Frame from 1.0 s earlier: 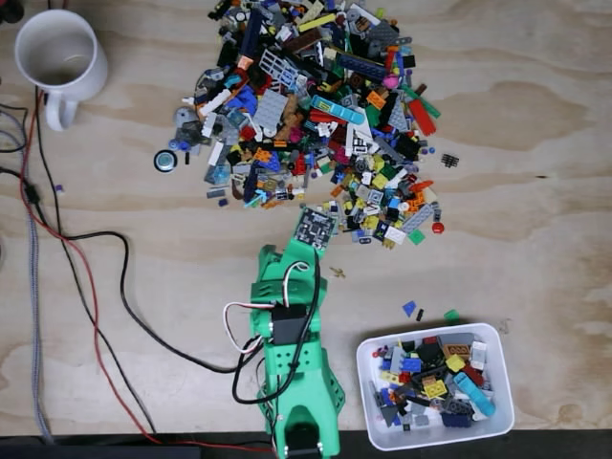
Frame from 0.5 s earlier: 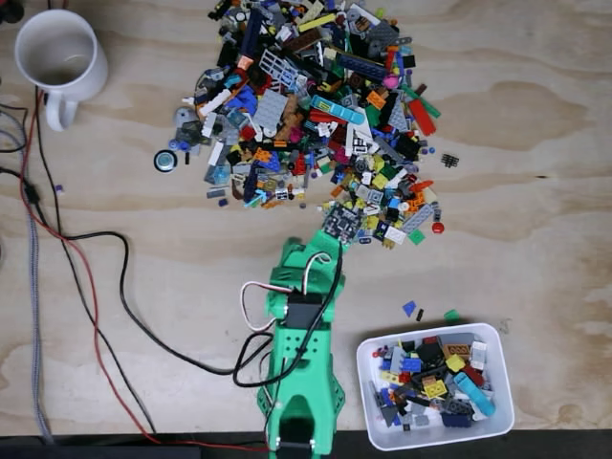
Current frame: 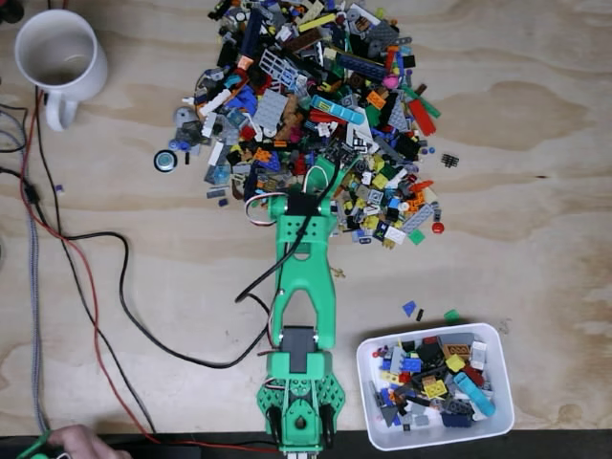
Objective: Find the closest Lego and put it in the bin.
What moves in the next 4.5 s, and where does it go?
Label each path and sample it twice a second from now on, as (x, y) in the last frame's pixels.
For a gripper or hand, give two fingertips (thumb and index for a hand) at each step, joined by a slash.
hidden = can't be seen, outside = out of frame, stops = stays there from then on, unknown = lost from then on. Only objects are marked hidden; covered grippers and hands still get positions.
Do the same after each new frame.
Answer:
human hand: (48, 439)/(69, 457) (55, 430)/(76, 456) (51, 428)/(71, 455) (55, 429)/(73, 455) (59, 431)/(76, 456) outside outside outside outside outside
gripper: (314, 230)/(303, 218) (314, 219)/(307, 209) (312, 219)/(306, 211) (307, 218)/(302, 211) (311, 217)/(308, 213) (318, 216)/(315, 213) (389, 268)/(387, 263) (446, 366)/(445, 360) (459, 397)/(459, 376) (396, 294)/(386, 274)

